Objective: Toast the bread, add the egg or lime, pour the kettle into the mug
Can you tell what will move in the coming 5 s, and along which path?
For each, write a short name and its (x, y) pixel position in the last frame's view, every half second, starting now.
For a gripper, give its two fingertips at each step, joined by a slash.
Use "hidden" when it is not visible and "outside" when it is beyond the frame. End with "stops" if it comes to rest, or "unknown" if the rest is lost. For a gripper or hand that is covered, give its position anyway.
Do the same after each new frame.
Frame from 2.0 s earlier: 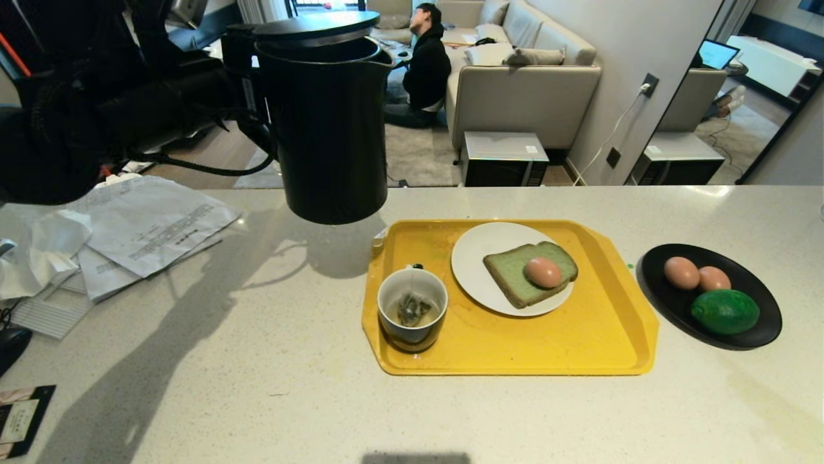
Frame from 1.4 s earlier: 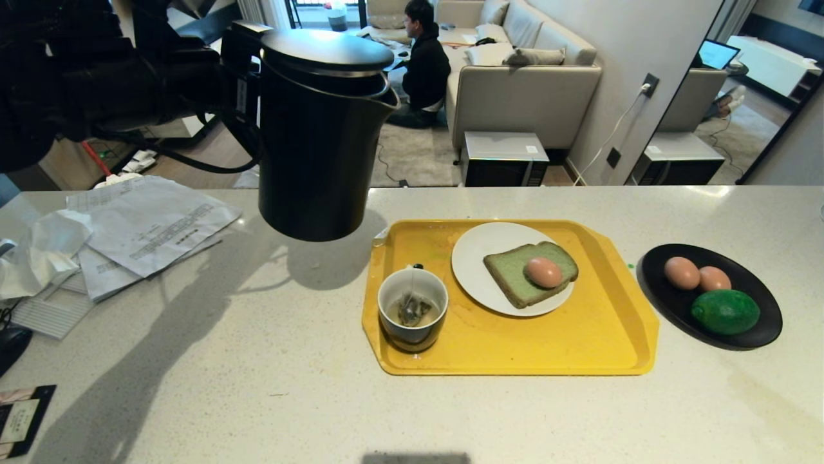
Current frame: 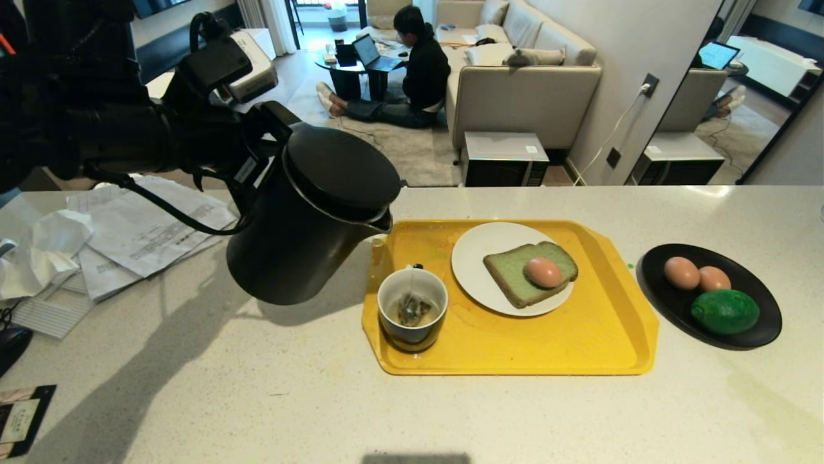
black electric kettle: (309, 208) (297, 208) (305, 209) (296, 206) (293, 206) (299, 209) (305, 212) (309, 219) (311, 226) (304, 226) (309, 220)
robot's left gripper: (274, 121)/(286, 136) (263, 118)/(274, 134) (270, 118)/(281, 134) (266, 108)/(277, 126) (259, 113)/(268, 132) (263, 112)/(270, 132) (289, 112)/(295, 132) (301, 122)/(307, 141) (308, 133)/(312, 152) (305, 129)/(308, 149) (316, 118)/(320, 138)

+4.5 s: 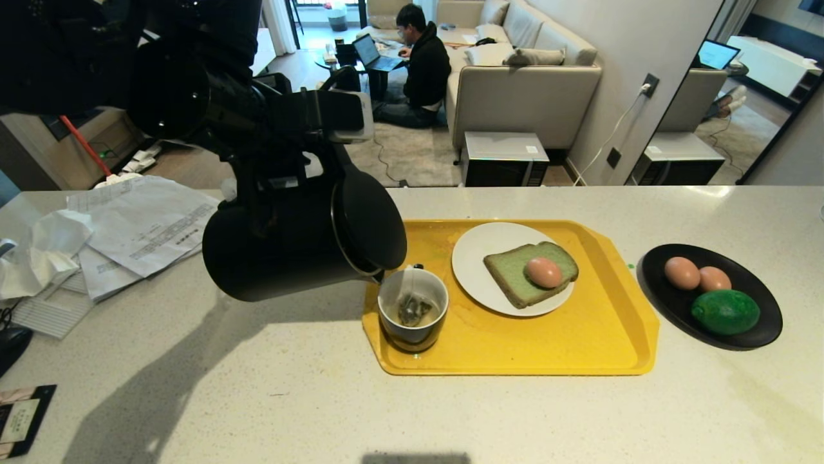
black electric kettle: (304, 227) (308, 220) (313, 214) (317, 208) (321, 203) (327, 205) (328, 214) (329, 219) (334, 213) (344, 205) (335, 188)
robot's left gripper: (305, 130)/(308, 149) (316, 119)/(319, 139) (314, 109)/(318, 130) (311, 100)/(316, 122) (314, 95)/(319, 117) (321, 96)/(326, 118) (327, 104)/(330, 126) (328, 114)/(331, 135) (332, 111)/(334, 132) (333, 104)/(337, 125) (318, 90)/(327, 111)

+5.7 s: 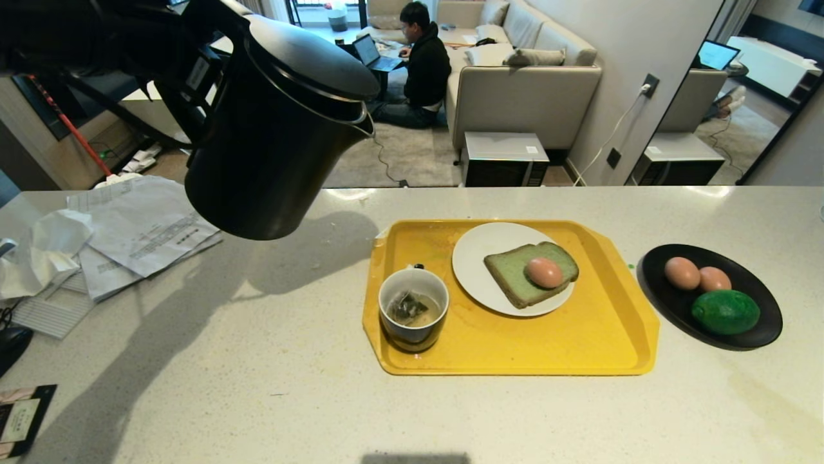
black electric kettle: (272, 122) (276, 117) (292, 117) (308, 137) (324, 157) (326, 173) (323, 186) (321, 192) (317, 194) (315, 197) (315, 201)
robot's left gripper: (219, 32)/(237, 48) (202, 42)/(222, 52) (224, 57)/(242, 63) (247, 77)/(263, 82) (271, 111)/(286, 115) (278, 137)/(292, 140) (270, 149)/(283, 152) (266, 154)/(279, 157) (259, 158)/(273, 162) (261, 160)/(274, 164) (260, 166)/(274, 170)

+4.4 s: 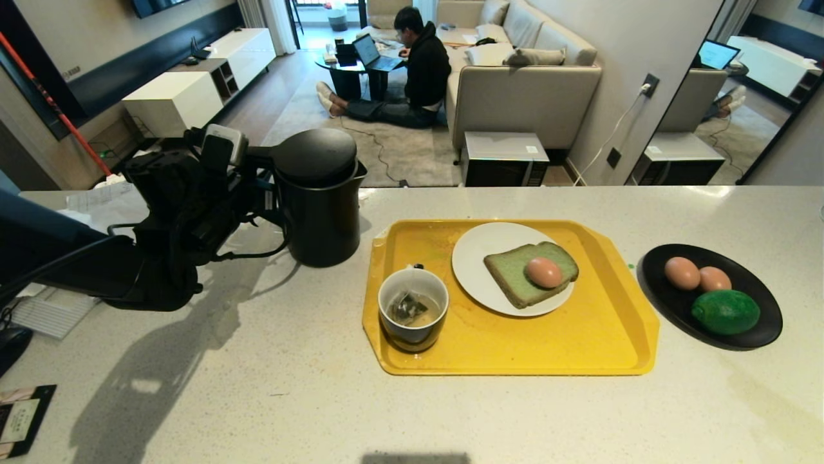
robot's left gripper: (260, 159)/(274, 163) (261, 164)/(274, 168) (254, 172)/(276, 178) (230, 181)/(278, 194) (208, 179)/(271, 197) (178, 180)/(254, 205) (174, 134)/(194, 140) (238, 92)/(240, 92) (288, 127)/(289, 127) (309, 149)/(310, 149) (322, 162)/(323, 162)

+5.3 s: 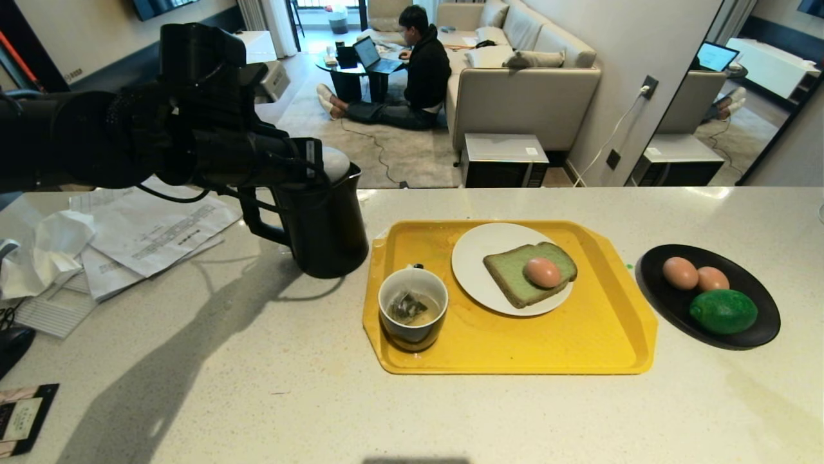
robot's left gripper: (323, 165)/(324, 165) (326, 173)/(327, 173) (295, 126)/(296, 126) (140, 22)/(141, 22) outside outside outside outside outside stops

